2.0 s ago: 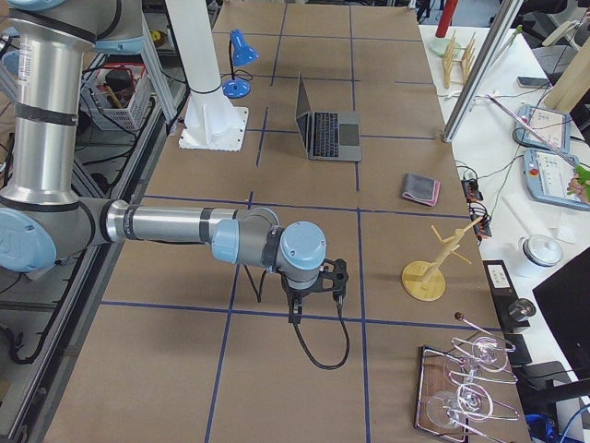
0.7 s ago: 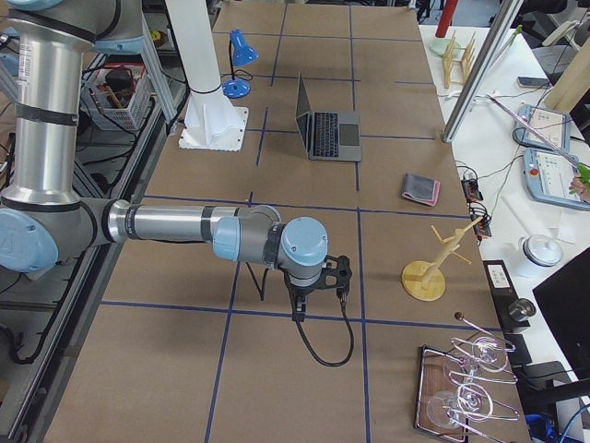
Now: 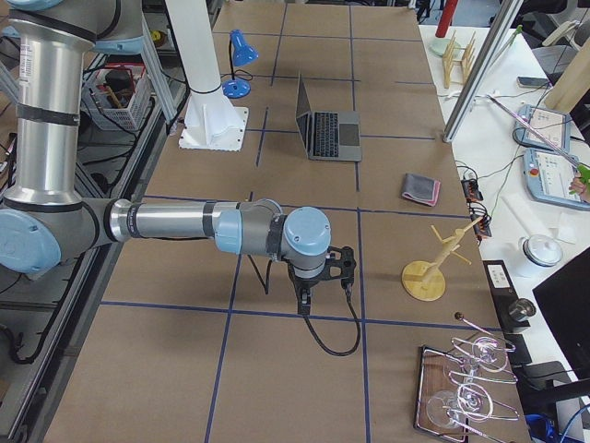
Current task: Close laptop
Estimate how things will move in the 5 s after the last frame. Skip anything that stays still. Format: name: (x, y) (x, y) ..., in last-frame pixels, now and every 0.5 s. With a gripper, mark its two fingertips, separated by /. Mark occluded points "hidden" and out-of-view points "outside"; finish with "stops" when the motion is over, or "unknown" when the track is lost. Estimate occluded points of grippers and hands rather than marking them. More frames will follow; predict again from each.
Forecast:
robot's left gripper: outside outside outside/(328, 3) (315, 13)/(318, 14) (306, 31)/(306, 31) (290, 50)/(290, 50) (285, 62)/(285, 62) (286, 78)/(286, 78) (286, 84)/(286, 84) (291, 87)/(291, 87) (301, 83)/(301, 83)
robot's right gripper: (306, 271)/(305, 305) (317, 258)/(319, 291) (321, 239)/(321, 272) (322, 197)/(319, 226) (324, 173)/(322, 185) (310, 154)/(310, 154) (291, 126)/(291, 126) (280, 119)/(280, 119) (278, 112)/(278, 112) (280, 113)/(280, 113) (288, 115)/(288, 115)

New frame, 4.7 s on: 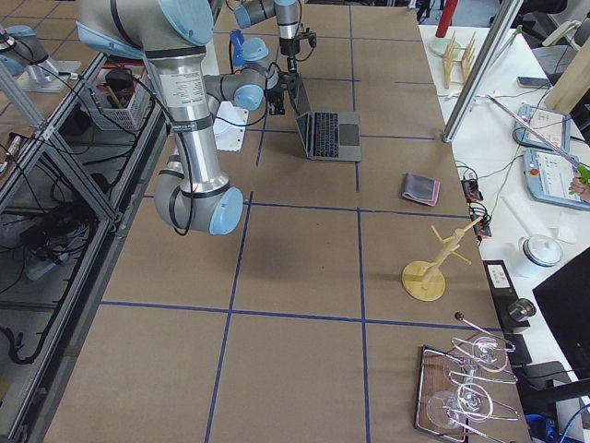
robot's left gripper: (295, 86)/(295, 86) (307, 82)/(307, 83) (320, 86)/(320, 86) (328, 91)/(328, 91) (334, 97)/(334, 97) (343, 104)/(343, 104) (347, 105)/(347, 105) (348, 109)/(349, 109) (350, 113)/(350, 113) (349, 117)/(350, 117) (349, 118)/(349, 118)
robot's right gripper: (283, 114)/(283, 114) (297, 115)/(297, 115) (320, 117)/(320, 117) (334, 120)/(334, 120) (340, 127)/(340, 127) (342, 131)/(342, 131) (347, 134)/(347, 134) (352, 140)/(352, 140) (360, 134)/(360, 136) (368, 120)/(364, 137) (371, 116)/(366, 135)

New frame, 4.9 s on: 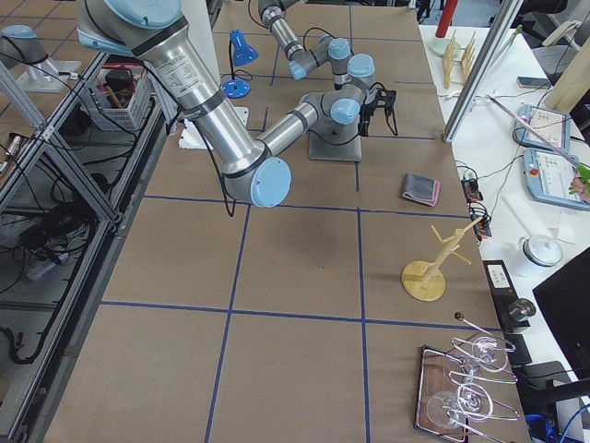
robot's left gripper: (349, 119)/(349, 119) (351, 114)/(352, 116) (352, 83)/(357, 92) (349, 45)/(351, 55) (350, 16)/(348, 26) outside/(339, 2) outside stops
robot's right gripper: (371, 116)/(365, 136) (373, 116)/(367, 135) (369, 126)/(365, 146) (349, 156)/(351, 175) (328, 197)/(334, 221) (319, 250)/(327, 281) (314, 270)/(320, 303) (310, 282)/(314, 315) (305, 287)/(307, 321) stops

